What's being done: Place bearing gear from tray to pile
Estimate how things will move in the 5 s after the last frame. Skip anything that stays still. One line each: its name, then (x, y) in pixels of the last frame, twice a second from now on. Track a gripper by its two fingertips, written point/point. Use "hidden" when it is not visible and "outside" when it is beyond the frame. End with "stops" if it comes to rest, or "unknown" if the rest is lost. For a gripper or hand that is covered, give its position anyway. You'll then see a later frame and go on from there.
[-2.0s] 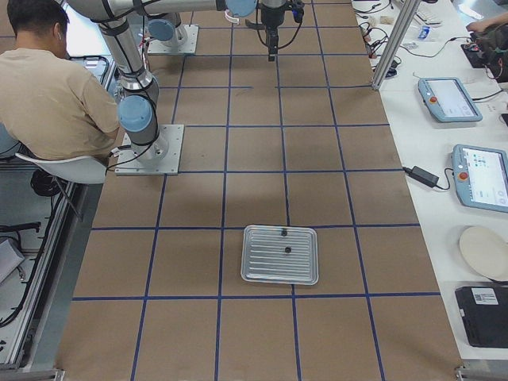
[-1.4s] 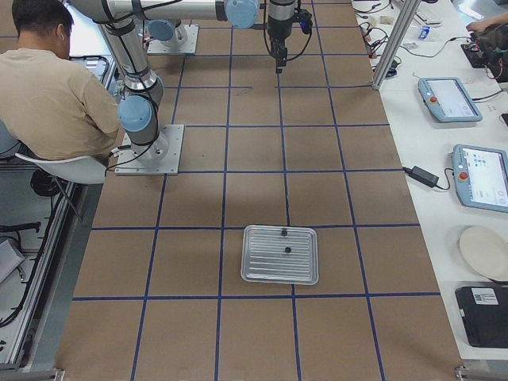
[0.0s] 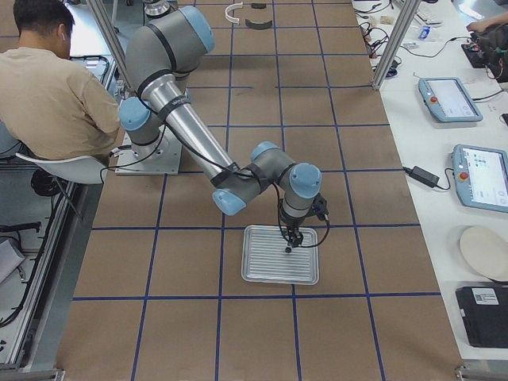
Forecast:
small black bearing gear: (287, 250) hidden hidden hidden hidden hidden hidden (298, 100) (283, 74) (276, 75) (270, 77)
robot's left gripper: outside outside outside outside outside outside outside outside outside outside/(268, 1) (266, 28)/(268, 38)
robot's right gripper: (283, 218)/(291, 242) (281, 236)/(289, 259) (284, 241)/(293, 264) (285, 245)/(292, 264) (288, 251)/(290, 257) (300, 232)/(302, 238) (311, 155)/(313, 160) (297, 87)/(298, 90) (274, 67)/(275, 70) (265, 70)/(266, 73) (276, 67)/(280, 77)

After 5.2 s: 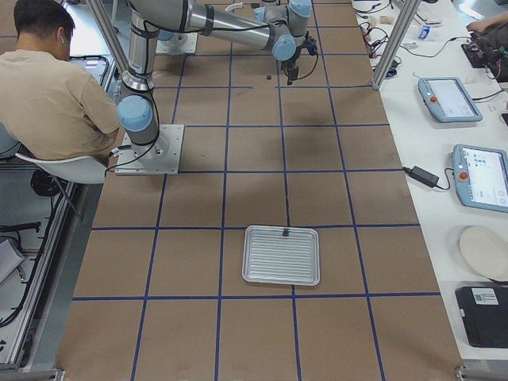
small black bearing gear: (285, 233) (285, 233) (285, 233) (285, 233) (285, 233) (285, 233) (286, 231) (287, 230) (287, 198) (287, 151) (284, 108)
robot's left gripper: (265, 36)/(266, 46) (265, 59)/(268, 70) (264, 74)/(267, 85) (267, 73)/(270, 84) (268, 75)/(271, 84) (270, 78)/(271, 82) (277, 61)/(278, 65) (274, 28)/(273, 32) (267, 10)/(265, 13) (263, 11)/(262, 13) (265, 7)/(261, 15)
robot's right gripper: (282, 70)/(288, 83) (294, 109)/(305, 125) (290, 166)/(305, 184) (279, 212)/(301, 226) (278, 231)/(302, 236) (280, 232)/(302, 233) (283, 233)/(299, 234) (287, 234)/(293, 235) (289, 209)/(294, 212) (292, 149)/(296, 152) (281, 101)/(284, 104)

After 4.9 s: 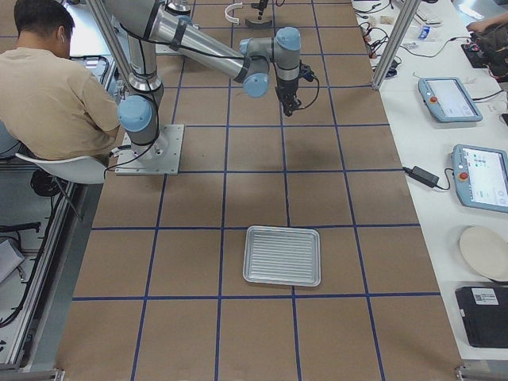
small black bearing gear: (287, 113) (271, 88) (264, 79) (263, 79) (263, 79) (263, 79) (263, 79) hidden hidden hidden hidden
robot's left gripper: (264, 9)/(261, 15) (267, 7)/(263, 15) (270, 13)/(266, 22) (268, 26)/(267, 37) (268, 52)/(269, 63) (264, 72)/(266, 83) (264, 75)/(265, 85) (266, 78)/(266, 82) (276, 57)/(276, 61) (274, 25)/(273, 29) (268, 11)/(267, 15)
robot's right gripper: (285, 108)/(288, 111) (271, 85)/(273, 88) (263, 76)/(264, 79) (274, 68)/(277, 79) (286, 67)/(290, 81) (273, 55)/(275, 70) (272, 56)/(274, 71) (273, 58)/(274, 74) (272, 53)/(272, 69) stops

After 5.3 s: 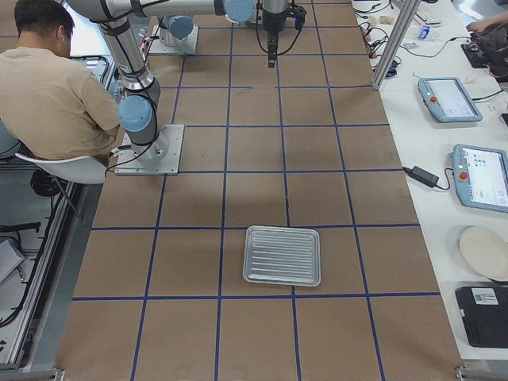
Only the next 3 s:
robot's left gripper: (265, 9)/(264, 12) (262, 7)/(261, 10) (263, 4)/(261, 13) outside/(267, 7) outside outside outside

